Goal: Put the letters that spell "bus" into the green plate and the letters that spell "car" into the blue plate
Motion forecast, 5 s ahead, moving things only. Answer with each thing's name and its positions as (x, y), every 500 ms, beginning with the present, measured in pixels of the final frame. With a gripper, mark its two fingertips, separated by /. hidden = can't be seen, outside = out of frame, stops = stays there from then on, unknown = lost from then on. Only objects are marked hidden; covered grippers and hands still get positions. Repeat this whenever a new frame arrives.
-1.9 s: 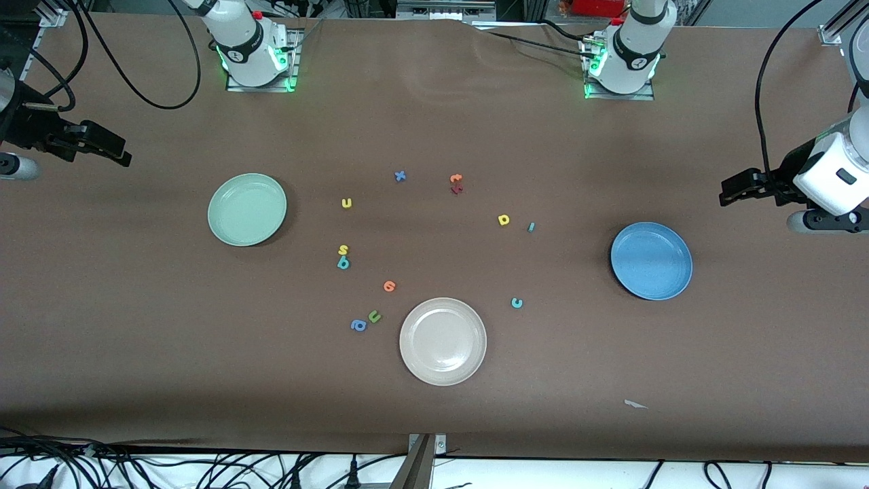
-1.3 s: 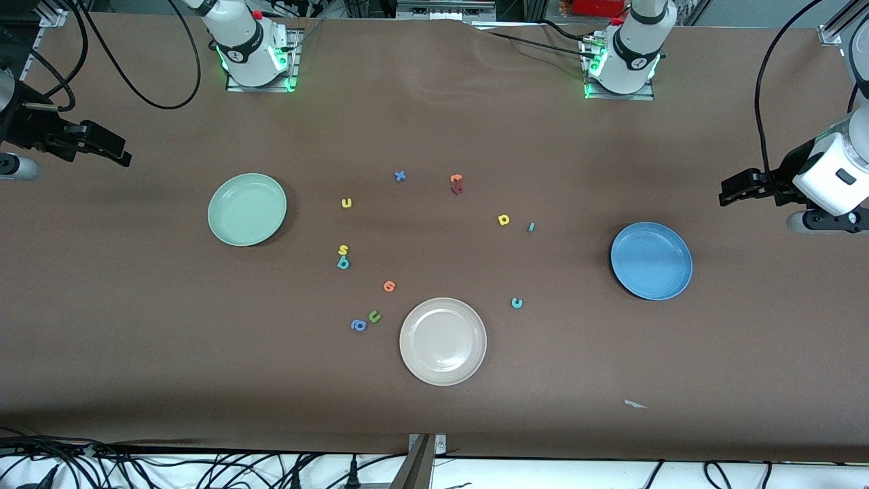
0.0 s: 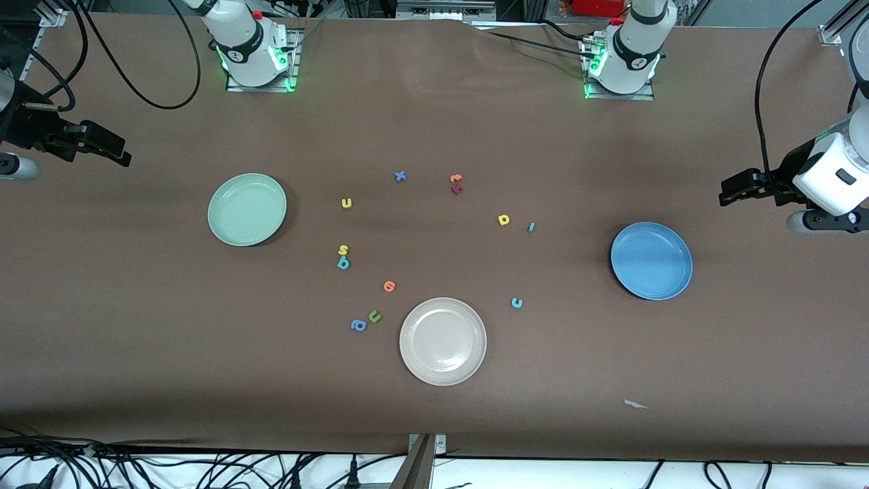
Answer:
robot's right gripper: (76, 157)/(127, 162) (76, 157)/(127, 162) (76, 157)/(127, 162) (76, 157)/(127, 162) (76, 157)/(126, 161) (74, 156)/(125, 161) (73, 156)/(124, 161) (74, 156)/(124, 161) (116, 165)/(166, 166) (213, 199)/(258, 203) (294, 230)/(332, 238)

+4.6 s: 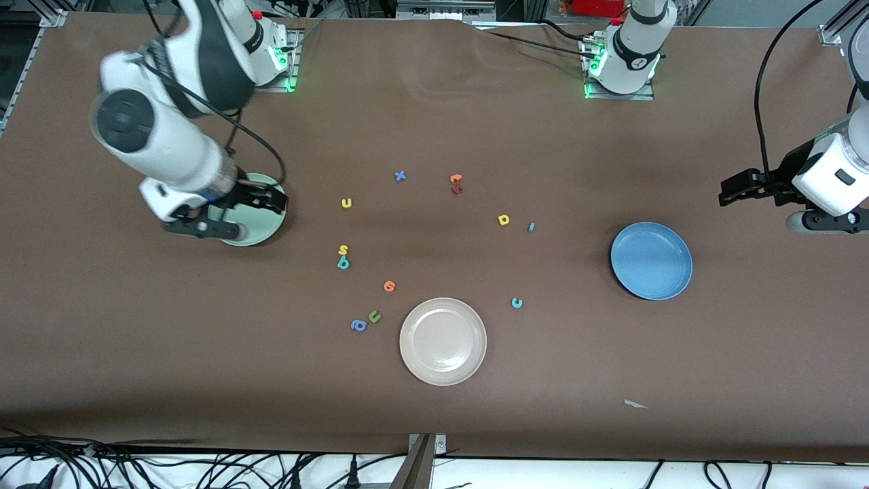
yellow letter s: (342, 250) (342, 250) (342, 250) (342, 250) (342, 250) (342, 250) hidden hidden hidden hidden (259, 206)
robot's left gripper: (722, 200)/(773, 200) (722, 201)/(773, 201) (722, 201)/(773, 201) (679, 243)/(724, 241) (567, 241)/(604, 235) (522, 230)/(555, 224) (519, 229)/(553, 225) (520, 227)/(542, 224) (524, 227)/(538, 225) (524, 228)/(533, 226) (527, 231)/(531, 230)
robot's right gripper: (236, 206)/(279, 211) (300, 235)/(336, 243) (327, 247)/(354, 253) (327, 247)/(353, 253) (331, 246)/(353, 251) (339, 248)/(348, 250) (320, 251)/(328, 253) (260, 217)/(268, 219) (245, 206)/(273, 213) (295, 234)/(328, 249) (339, 262)/(362, 274)

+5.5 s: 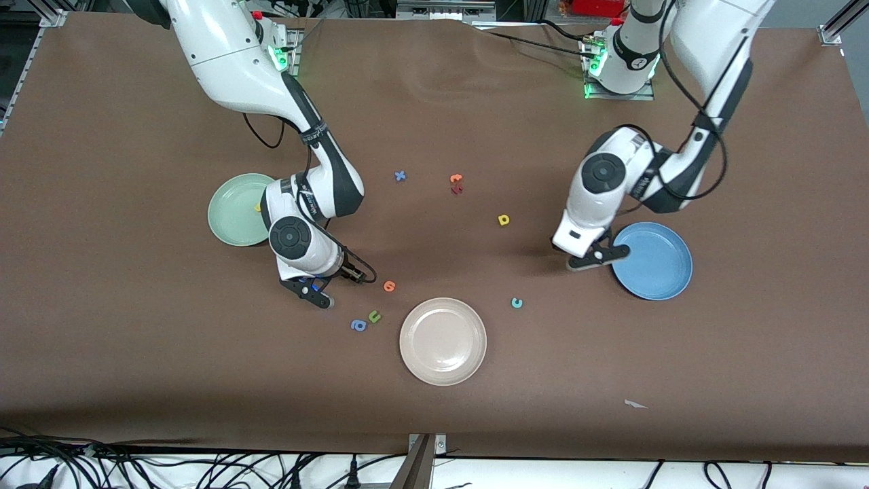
yellow letter u: hidden hidden hidden (346, 204) (346, 204) (346, 204) (346, 204) (346, 204) (346, 204) (344, 205) (318, 208)
robot's left gripper: (572, 251)/(576, 250) (644, 262)/(649, 262) (617, 266)/(638, 266) (527, 279)/(563, 273) (503, 294)/(538, 289) (502, 298)/(535, 293) (507, 303)/(535, 298) (506, 303)/(526, 300) (510, 304)/(523, 301) (511, 304)/(522, 302) (564, 296)/(575, 294)
robot's right gripper: (334, 264)/(356, 277) (332, 265)/(349, 274) (334, 266)/(343, 271) (278, 247)/(289, 250) (227, 212)/(251, 215) (278, 206)/(313, 218) (330, 195)/(359, 208) (333, 195)/(352, 204) (337, 199)/(351, 205) (340, 201)/(349, 205) (315, 205)/(325, 209)

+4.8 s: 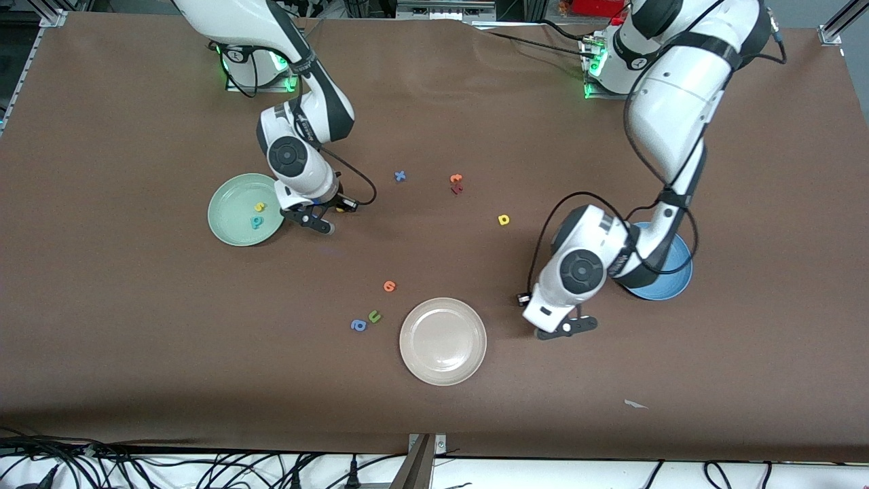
yellow letter u: (339, 208) (281, 209) (235, 209) (230, 208) stops
robot's left gripper: (534, 300)/(545, 298) (605, 291)/(617, 290) (636, 281)/(648, 282) (639, 267)/(659, 267) (563, 252)/(598, 249) (493, 223)/(526, 215) (489, 225)/(521, 217) (491, 225)/(518, 217) (489, 222)/(508, 216) stops
robot's right gripper: (335, 204)/(345, 209) (261, 200)/(271, 203) (232, 199)/(263, 206) (199, 206)/(241, 212) (96, 193)/(142, 204) (93, 173)/(144, 181) (70, 171)/(118, 180) (70, 168)/(120, 175) (62, 165)/(113, 172) (62, 161)/(114, 166) (52, 159)/(103, 165)

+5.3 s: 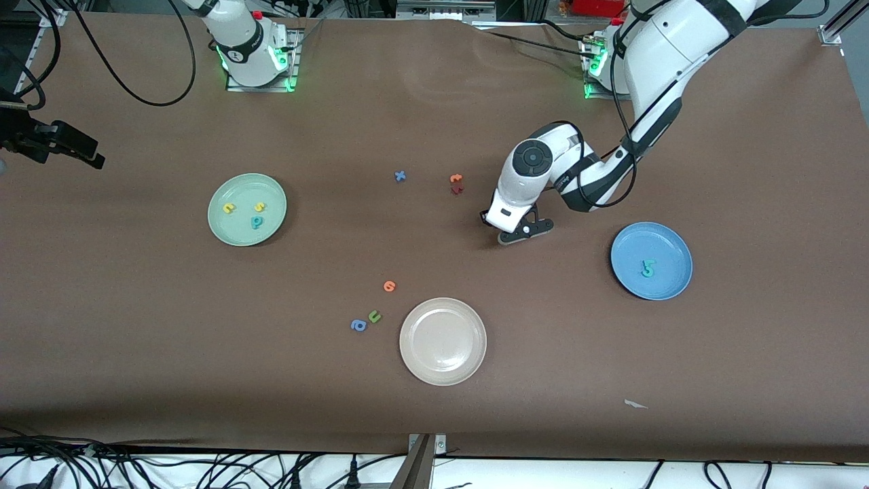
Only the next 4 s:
robot's left gripper: (496, 224)/(506, 221) (504, 233)/(514, 230) (571, 264)/(582, 262) (635, 271)/(647, 271) (637, 270)/(675, 269) (653, 263)/(692, 261) (683, 226)/(728, 226) (705, 207)/(755, 207) (709, 201)/(761, 202)

